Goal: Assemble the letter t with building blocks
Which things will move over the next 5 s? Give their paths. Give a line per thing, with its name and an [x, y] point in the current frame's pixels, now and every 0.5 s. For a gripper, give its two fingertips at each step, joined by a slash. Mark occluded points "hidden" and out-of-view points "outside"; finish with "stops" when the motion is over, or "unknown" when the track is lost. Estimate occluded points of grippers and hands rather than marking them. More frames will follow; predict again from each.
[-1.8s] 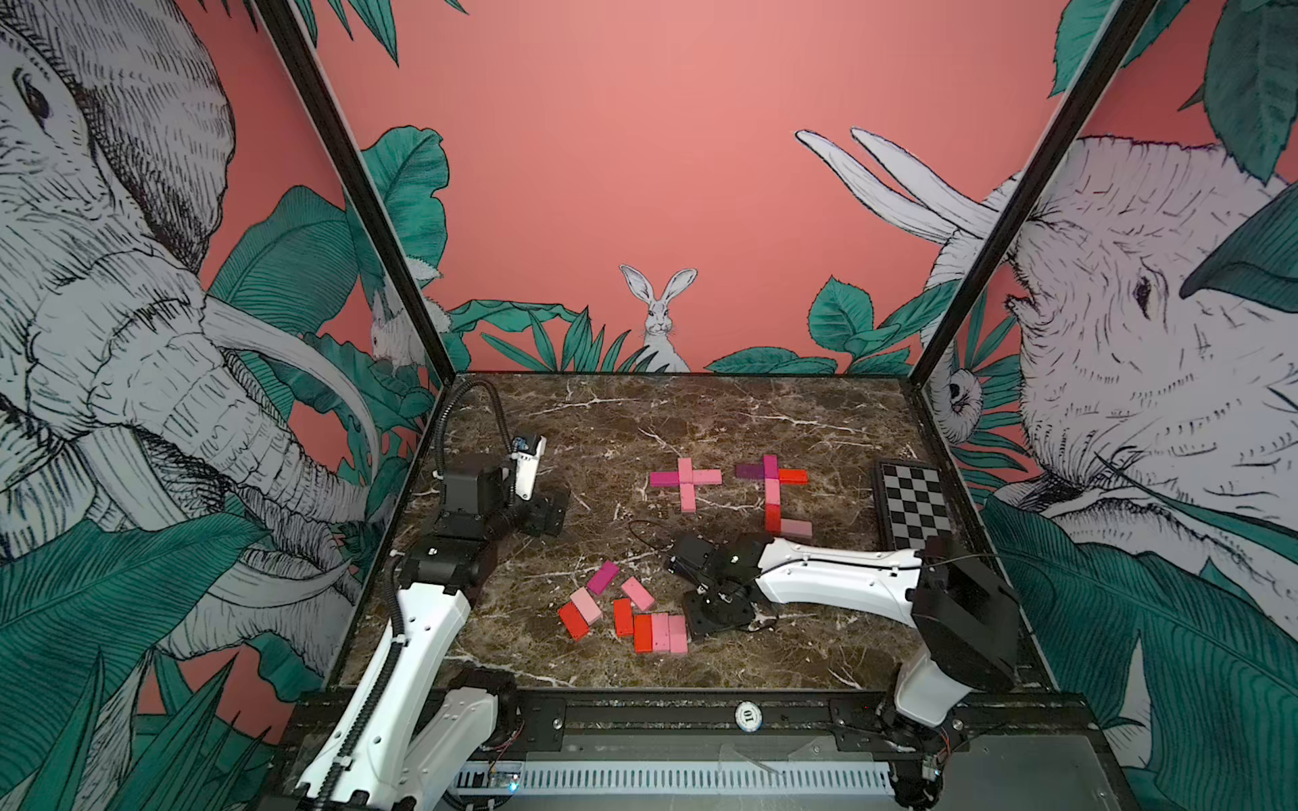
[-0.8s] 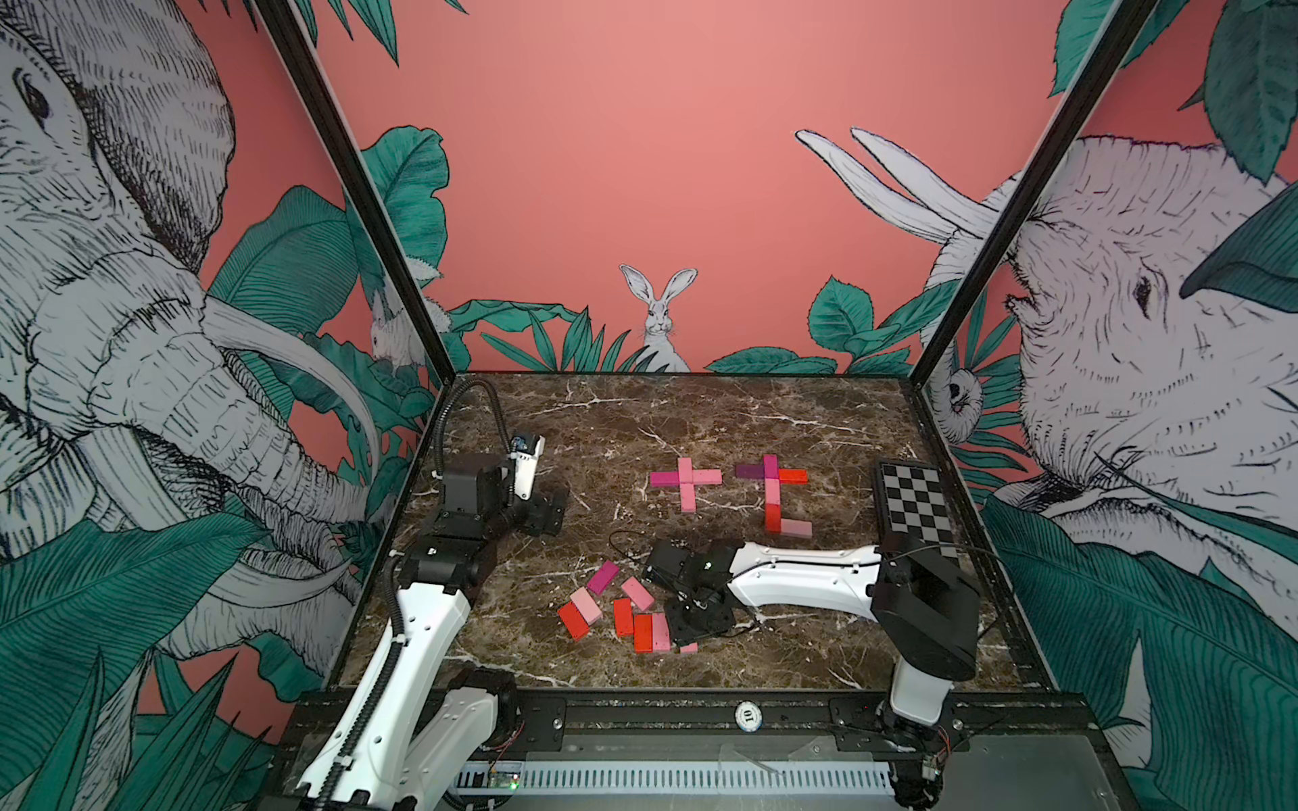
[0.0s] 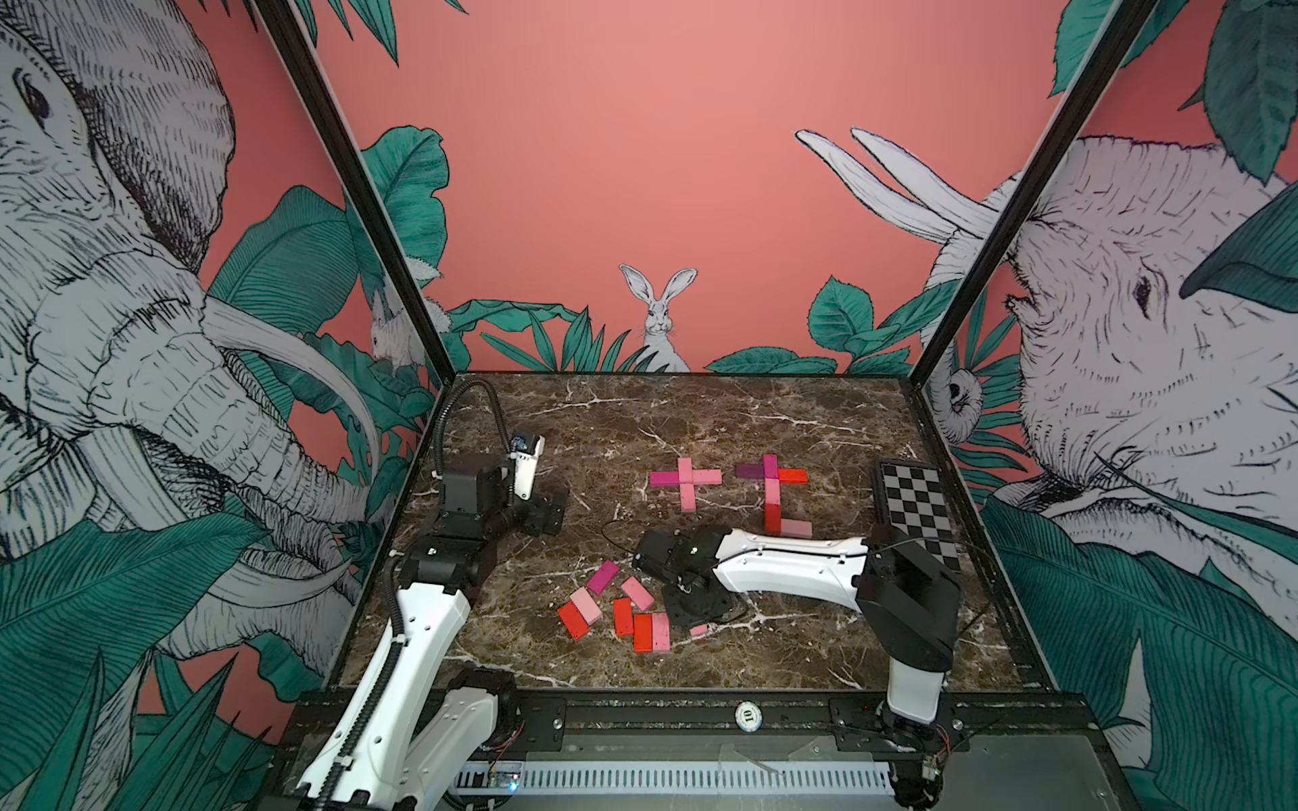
pink block: [696, 620] [694, 582] [693, 556] [693, 545] [692, 535] [692, 530] stops
robot's right gripper: [687, 618]/[701, 614] [688, 566]/[700, 564] [687, 550]/[699, 548] [683, 535]/[695, 533] [684, 530]/[697, 529] [684, 528]/[697, 527] [683, 527]/[696, 526] [684, 526]/[697, 526] [683, 524]/[697, 523] [679, 522]/[700, 521] [669, 521]/[701, 520]

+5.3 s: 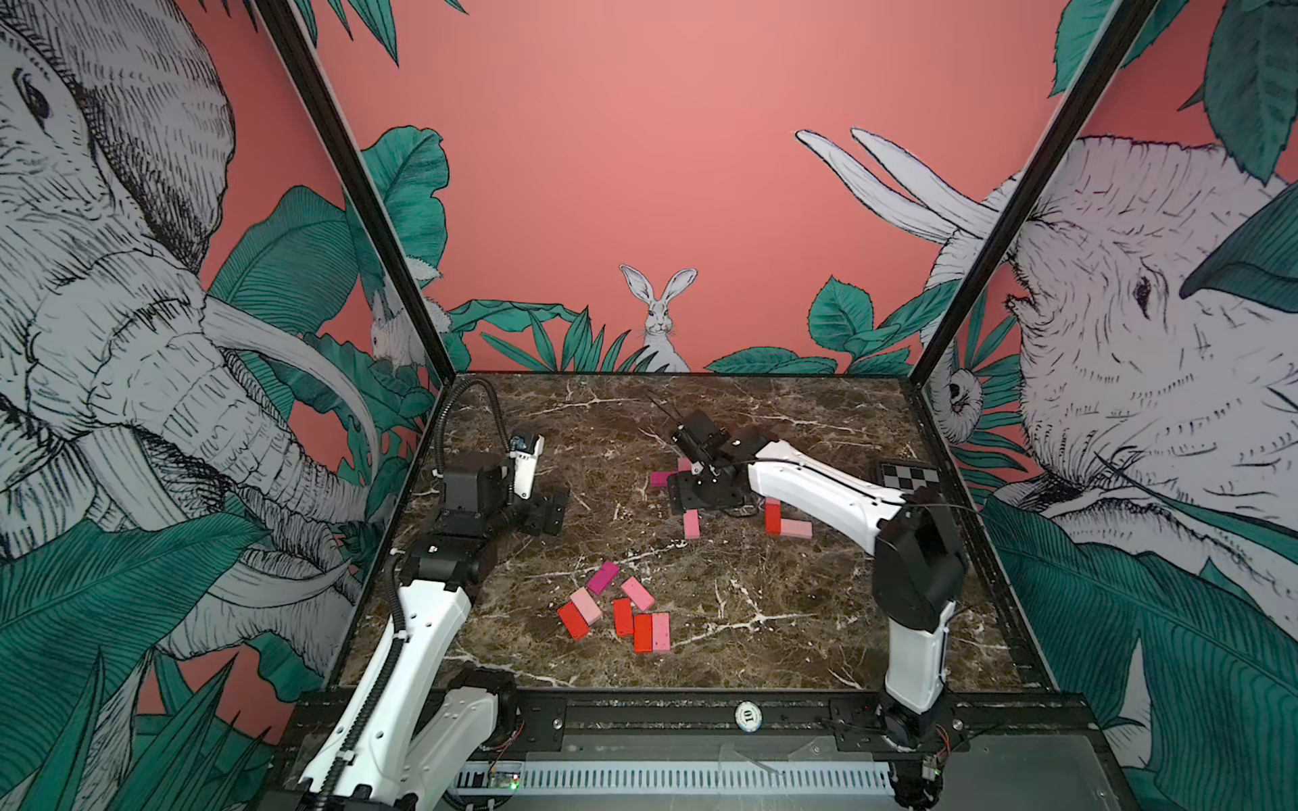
pink block: [661, 633] [661, 633] [661, 633] [661, 633] [660, 633] [660, 634] [662, 633] [677, 627] stops
robot's right gripper: [675, 504]/[715, 499] [702, 595]/[735, 585] [662, 634]/[685, 624] [653, 634]/[673, 626] [670, 629]/[689, 621] [655, 636]/[674, 629] [652, 639]/[671, 632] [681, 636]/[696, 623] stops

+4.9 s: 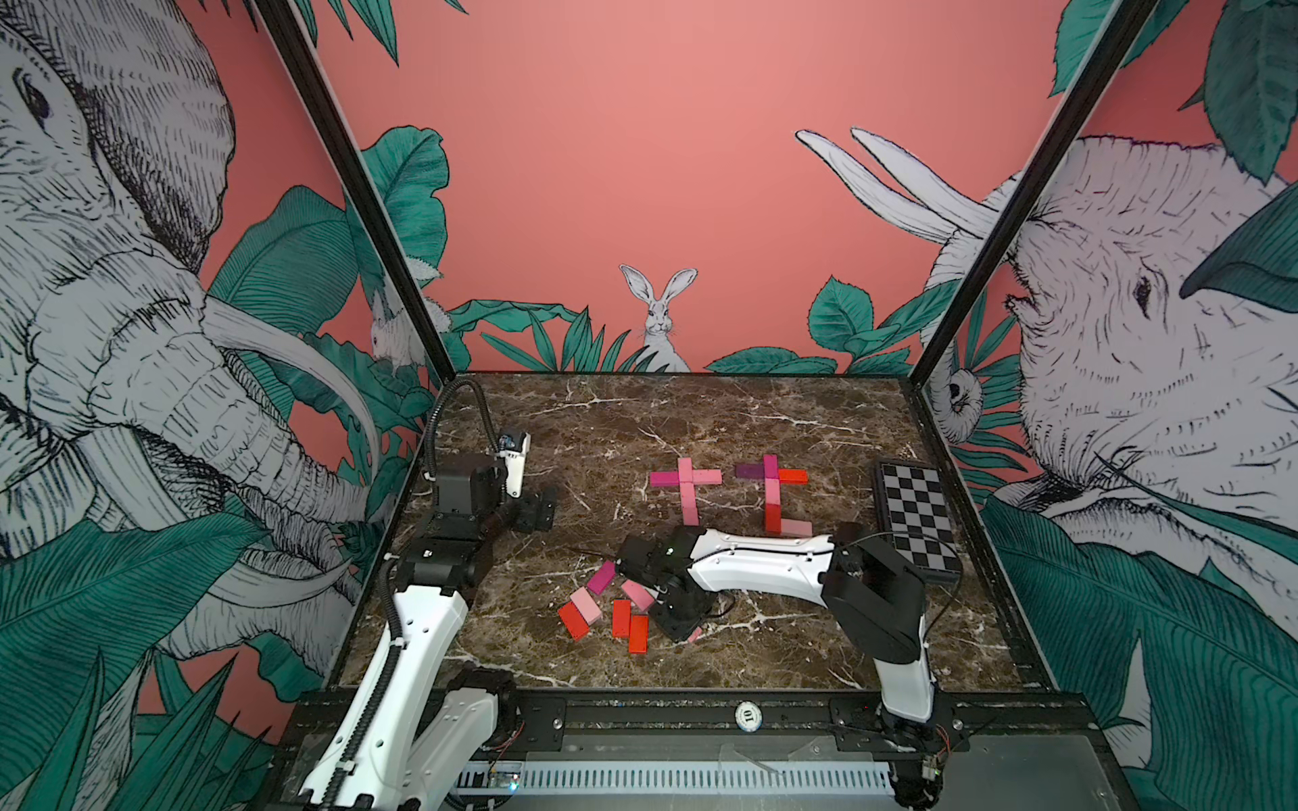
pink block: [685, 622] hidden [730, 527] [718, 514] [716, 517] hidden hidden hidden hidden hidden hidden
robot's right gripper: [680, 631]/[690, 620] [712, 587]/[716, 574] [734, 533]/[732, 521] [721, 518]/[717, 506] [720, 525]/[717, 514] [719, 527]/[717, 516] [718, 529]/[716, 518] stops

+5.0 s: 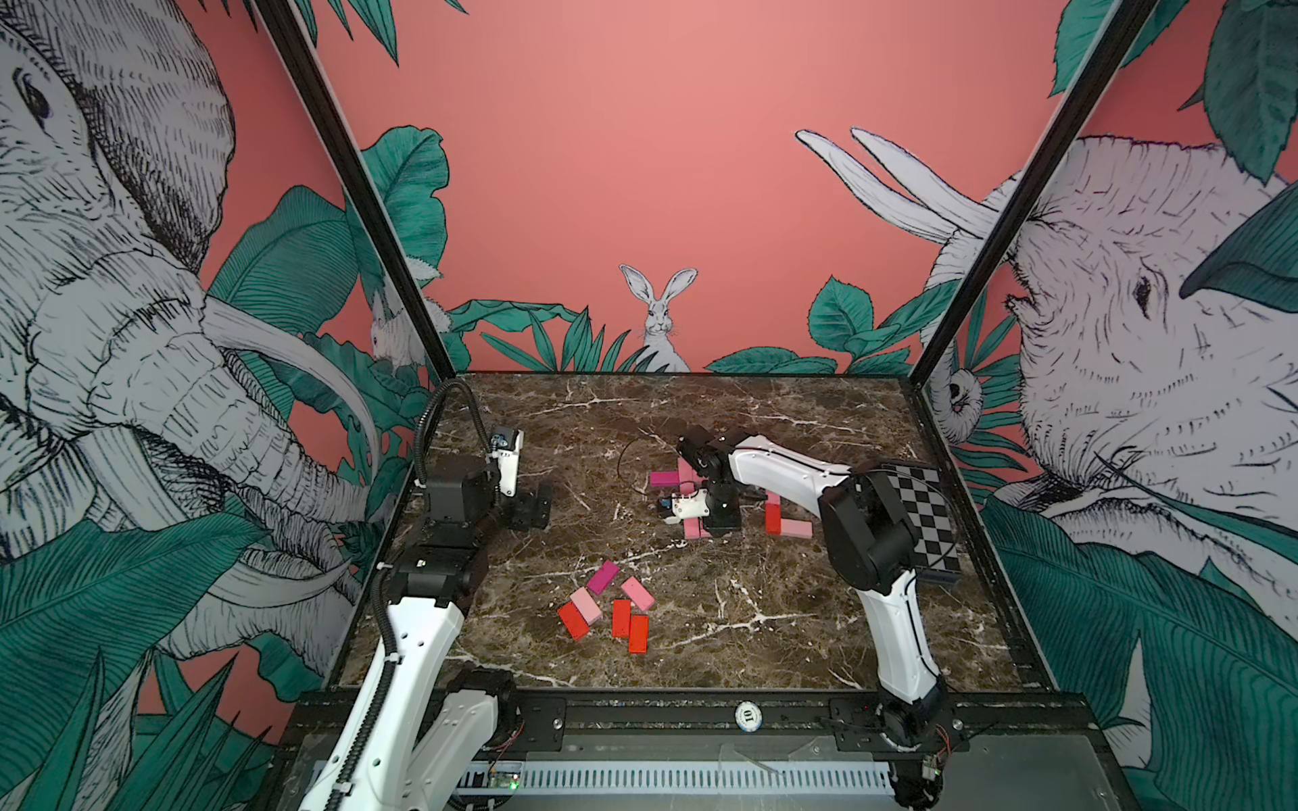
robot's left gripper: [494, 470]/[549, 481] [494, 470]/[549, 481] [494, 470]/[549, 481] [494, 470]/[549, 481] [494, 470]/[549, 481] [498, 472]/[553, 483] [514, 494]/[565, 502] [549, 528]/[593, 536] [573, 567]/[609, 576] [581, 578]/[608, 586] [591, 573]/[610, 578]
robot's right gripper: [716, 537]/[714, 527] [714, 538]/[713, 527] [714, 544]/[712, 526] [715, 547]/[712, 526] [710, 531]/[708, 504] [710, 506]/[720, 480] [732, 542]/[751, 520] [737, 541]/[764, 515] [746, 532]/[776, 504] stops

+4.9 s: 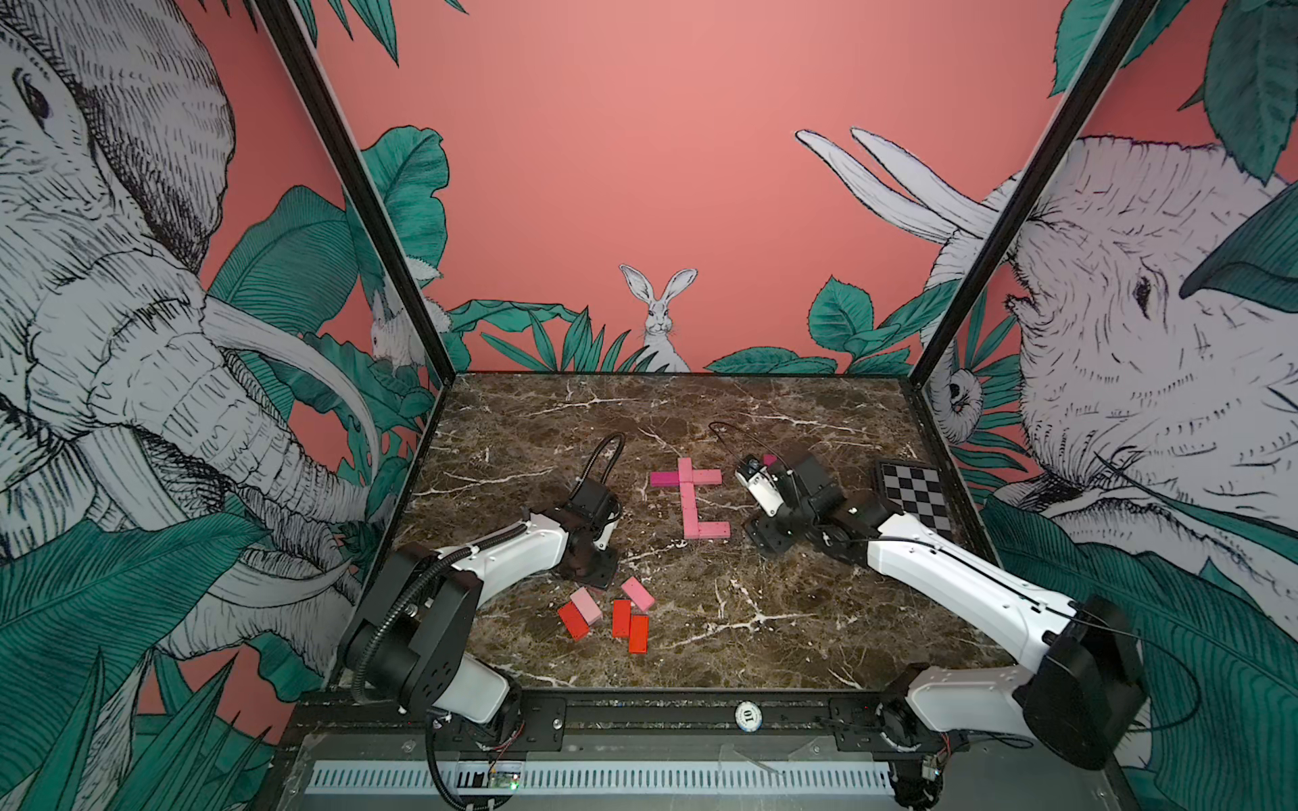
magenta block: hidden hidden [587, 507] [581, 474] [578, 465] [578, 468] [578, 468] hidden hidden hidden hidden
robot's left gripper: [590, 573]/[611, 579] [589, 566]/[605, 569] [579, 497]/[593, 497] [571, 466]/[584, 464] [574, 463]/[589, 462] [574, 465]/[594, 463] [573, 466]/[589, 465] [571, 472]/[586, 471] [571, 473]/[589, 472] [571, 473]/[593, 472] [556, 479]/[590, 480]

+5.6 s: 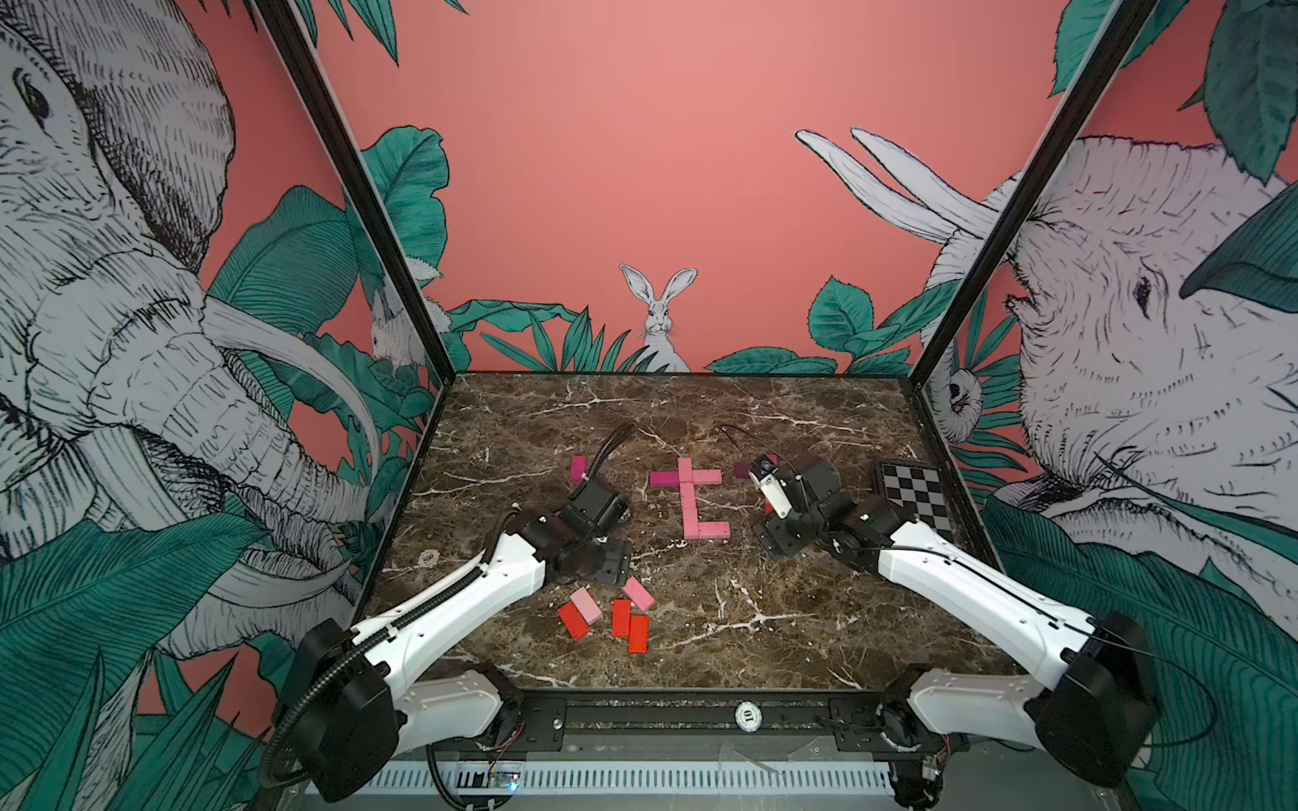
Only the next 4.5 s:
pink block: [637, 594] hidden hidden hidden hidden hidden hidden [553, 479] stops
robot's left gripper: [581, 559]/[623, 566] [608, 590]/[645, 590] [622, 596]/[653, 595] [627, 594]/[649, 596] [619, 589]/[634, 591] [602, 516]/[616, 521] [562, 485]/[571, 496] [547, 479]/[549, 491] stops

